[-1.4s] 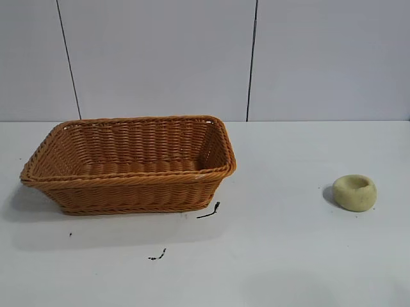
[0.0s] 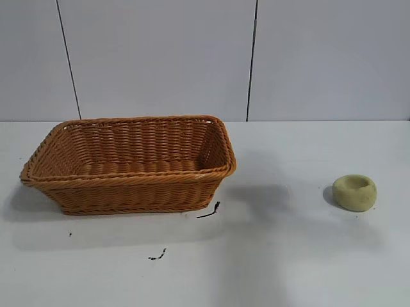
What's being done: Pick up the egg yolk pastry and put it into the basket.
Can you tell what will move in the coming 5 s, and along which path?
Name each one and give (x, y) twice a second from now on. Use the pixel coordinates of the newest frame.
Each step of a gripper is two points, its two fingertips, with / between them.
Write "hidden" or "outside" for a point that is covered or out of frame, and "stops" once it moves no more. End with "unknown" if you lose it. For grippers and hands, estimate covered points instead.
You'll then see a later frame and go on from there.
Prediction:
pale yellow egg yolk pastry: (354, 193) (354, 193) (354, 193) (355, 193) (356, 148) (362, 71) (265, 57) (211, 88) (173, 134) (148, 163) (148, 163)
black robot gripper: outside (358, 139)/(409, 134) (331, 191)/(390, 185) (345, 202)/(375, 194) (352, 160)/(374, 146) (357, 82)/(381, 67) (261, 69)/(282, 51) (202, 97)/(232, 79) (157, 137)/(198, 119) (126, 150)/(176, 132) (207, 99)/(254, 91)

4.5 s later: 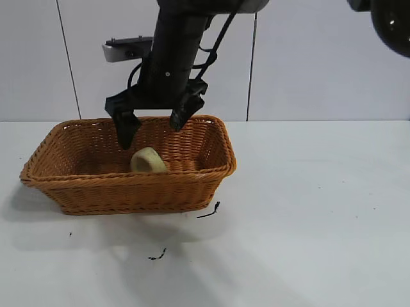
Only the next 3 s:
black robot gripper: (126, 149)/(176, 130) (210, 97)/(257, 89) (293, 87)/(343, 85) (322, 83)/(375, 82) outside outside outside

